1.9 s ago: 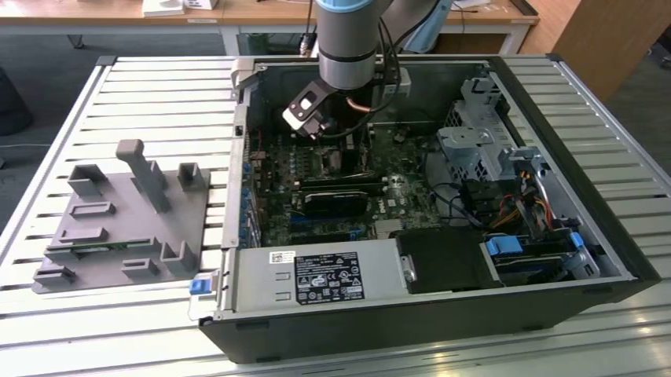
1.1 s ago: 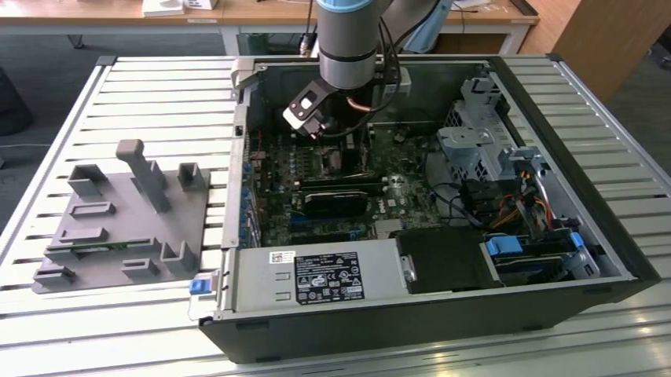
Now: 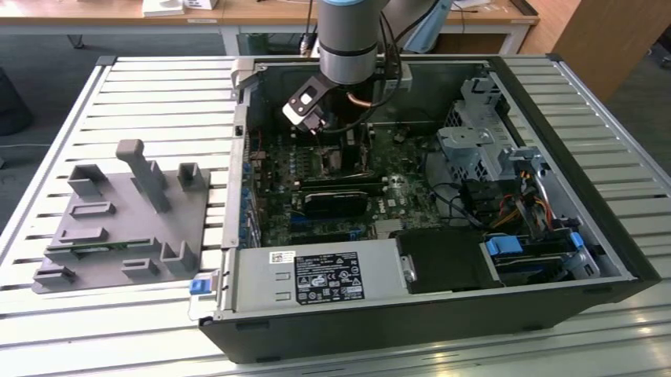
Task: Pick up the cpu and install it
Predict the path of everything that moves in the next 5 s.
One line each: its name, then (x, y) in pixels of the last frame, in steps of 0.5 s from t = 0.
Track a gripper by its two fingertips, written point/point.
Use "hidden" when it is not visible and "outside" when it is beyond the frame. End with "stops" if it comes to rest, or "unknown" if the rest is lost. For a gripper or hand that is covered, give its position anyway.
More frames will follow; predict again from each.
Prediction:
gripper: (348, 181)/(345, 159) (347, 176)/(345, 160) (346, 170)/(345, 163) (346, 164)/(346, 164) (346, 162)/(346, 162) (346, 162)/(346, 162) (346, 161)/(346, 161) (346, 161)/(346, 161) (346, 157)/(346, 157) (346, 151)/(346, 151) (347, 145)/(347, 144)

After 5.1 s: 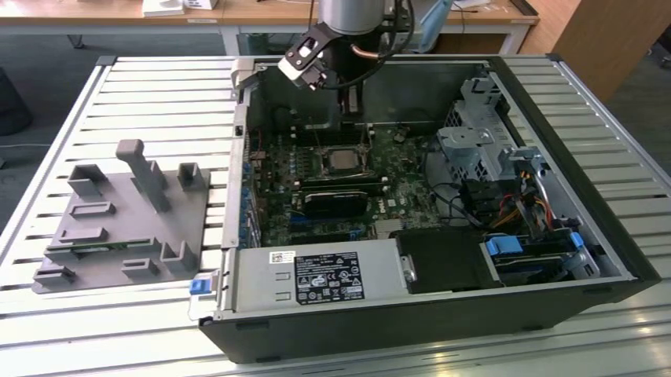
gripper: (347, 143)/(347, 143) (347, 141)/(347, 140) (352, 142)/(352, 141) (363, 142)/(363, 141) (369, 141)/(369, 141) (373, 142)/(373, 142) (377, 143)/(377, 142) (381, 144)/(381, 144) (382, 148)/(382, 148) (379, 150)/(379, 149) (373, 151)/(373, 151)

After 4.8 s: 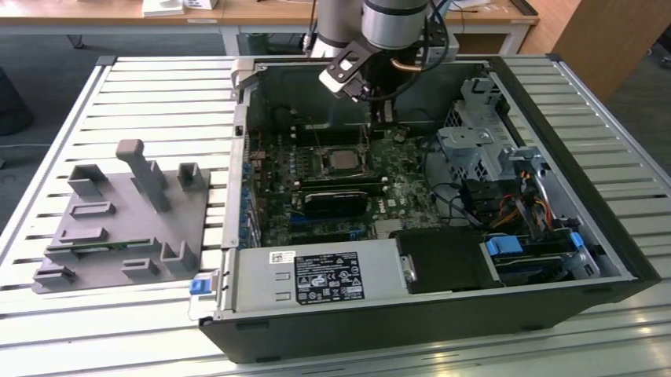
metal CPU socket lever: (362, 137) (358, 136) (355, 137) (351, 138) (349, 139) (347, 140) (345, 141) (344, 143) stops
gripper: (375, 151)/(375, 150) (370, 152)/(370, 152) (367, 155)/(367, 155) (360, 157)/(360, 157) (355, 158)/(355, 158) (350, 159)/(350, 159) (343, 162)/(343, 161) (341, 165)/(341, 165) (339, 168)/(339, 168) stops

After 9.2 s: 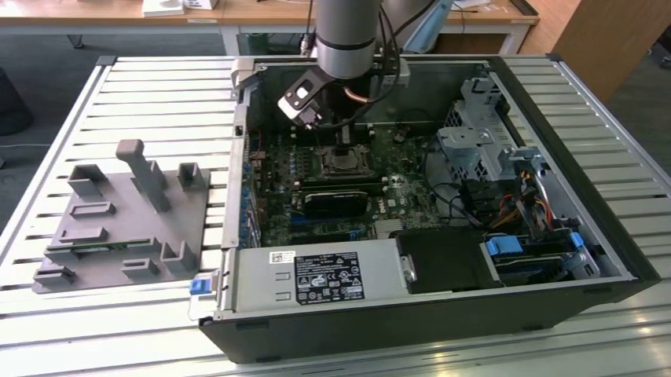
gripper: (342, 167)/(342, 167) (344, 167)/(344, 166) (346, 167)/(346, 166) (346, 165)/(346, 165) (346, 162)/(346, 161) (347, 156)/(347, 156) (347, 152)/(347, 152) (347, 149)/(347, 149) (348, 148)/(348, 148) (348, 146)/(348, 145) (348, 142)/(348, 142)

